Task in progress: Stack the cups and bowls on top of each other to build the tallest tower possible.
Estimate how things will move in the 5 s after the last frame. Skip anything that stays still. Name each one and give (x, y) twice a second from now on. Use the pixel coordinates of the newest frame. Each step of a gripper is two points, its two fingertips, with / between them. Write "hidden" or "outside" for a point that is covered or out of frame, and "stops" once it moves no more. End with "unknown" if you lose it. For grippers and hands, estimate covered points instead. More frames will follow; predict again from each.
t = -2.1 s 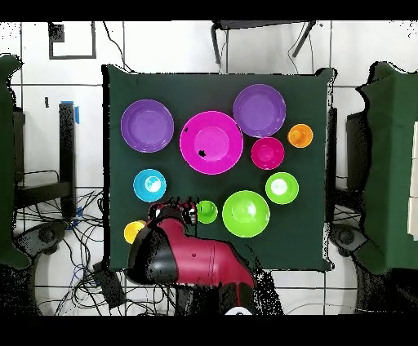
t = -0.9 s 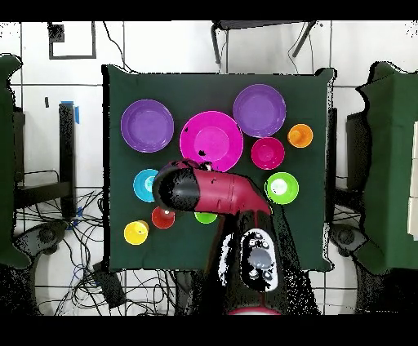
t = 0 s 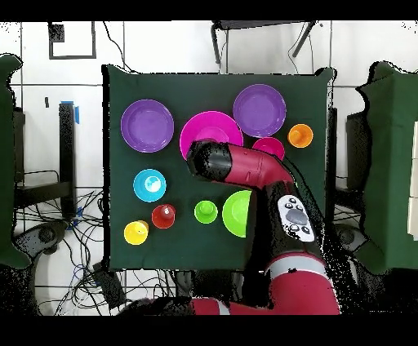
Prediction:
gripper: (204, 147)/(217, 148) (196, 142)/(209, 143) (191, 143)/(204, 143) (189, 142)/(202, 142) (188, 137)/(201, 138) (189, 136)/(203, 141) (196, 143)/(209, 147) (197, 151)/(210, 156) (196, 157)/(209, 163) (198, 166)/(210, 174) (197, 169)/(208, 178)

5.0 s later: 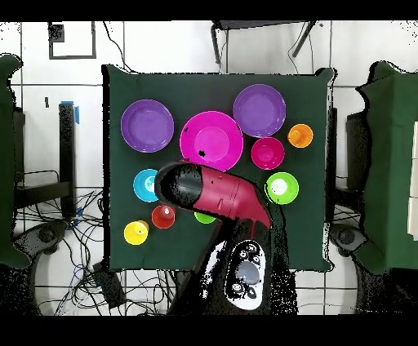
gripper: (197, 170)/(208, 179) (195, 176)/(205, 185) (195, 178)/(205, 188) (195, 181)/(205, 190) (195, 179)/(205, 189) (201, 179)/(209, 188) (197, 188)/(205, 197) (193, 191)/(202, 200) (194, 193)/(203, 202) (194, 195)/(203, 204) (194, 197)/(203, 206)

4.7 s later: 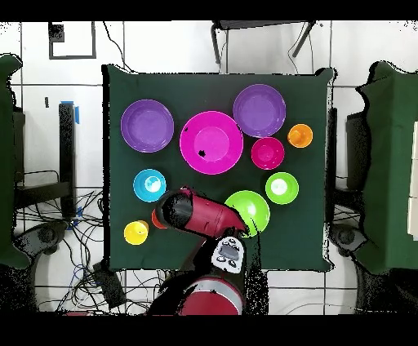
small green cup: hidden hidden hidden hidden hidden hidden (206, 212) (204, 213) (209, 210) (217, 205) (219, 203)
gripper: (194, 196)/(203, 204) (194, 198)/(203, 207) (194, 202)/(203, 211) (195, 207)/(203, 216) (196, 206)/(202, 212) (200, 207)/(200, 207) (200, 203)/(200, 203) (199, 204)/(199, 204) (204, 202)/(204, 202) (213, 195)/(213, 195) (213, 194)/(213, 194)

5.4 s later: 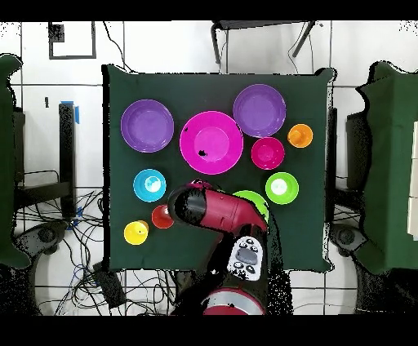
small green cup: (218, 201) hidden hidden hidden hidden (215, 173) (214, 172) (213, 172) hidden (216, 165) (219, 164)
large magenta bowl: (212, 142) (212, 142) (212, 142) (212, 144) (214, 155) (213, 162) (211, 165) (212, 163) (218, 153) (219, 145) (219, 145)
gripper: (213, 192)/(213, 192) (214, 184)/(214, 184) (213, 172)/(213, 172) (209, 163)/(209, 163) (208, 162)/(208, 162) (209, 160)/(209, 160) (207, 161)/(207, 161) (205, 162)/(205, 162) (206, 165)/(206, 165) (210, 155)/(210, 155) (213, 155)/(213, 155)

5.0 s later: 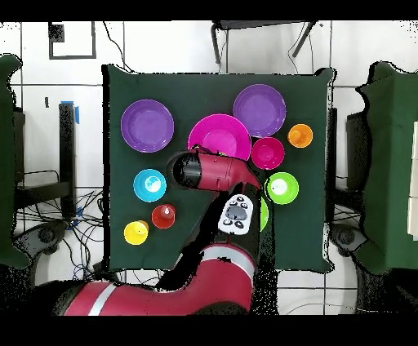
large magenta bowl: (219, 145) (221, 152) stops
gripper: (212, 155)/(212, 155) (217, 159)/(217, 159) (216, 163)/(219, 165) (213, 158)/(223, 165) (212, 158)/(222, 165) (203, 161)/(213, 167) (195, 159)/(206, 165) (185, 168)/(195, 175) (182, 183)/(191, 191) (179, 194)/(188, 202) (176, 203)/(185, 211)

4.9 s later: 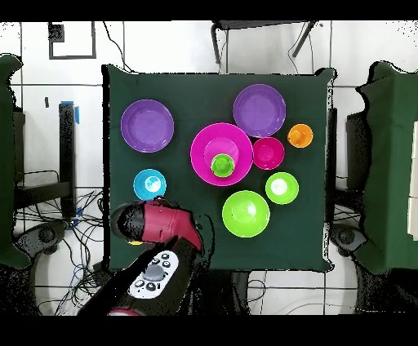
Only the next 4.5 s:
gripper: (175, 205)/(184, 213) (168, 208)/(177, 217) (164, 201)/(172, 212) (156, 195)/(163, 205) (155, 189)/(162, 200) (162, 178)/(169, 188) (164, 176)/(171, 186) (157, 179)/(165, 189) (155, 187)/(163, 197) (160, 201)/(168, 211)

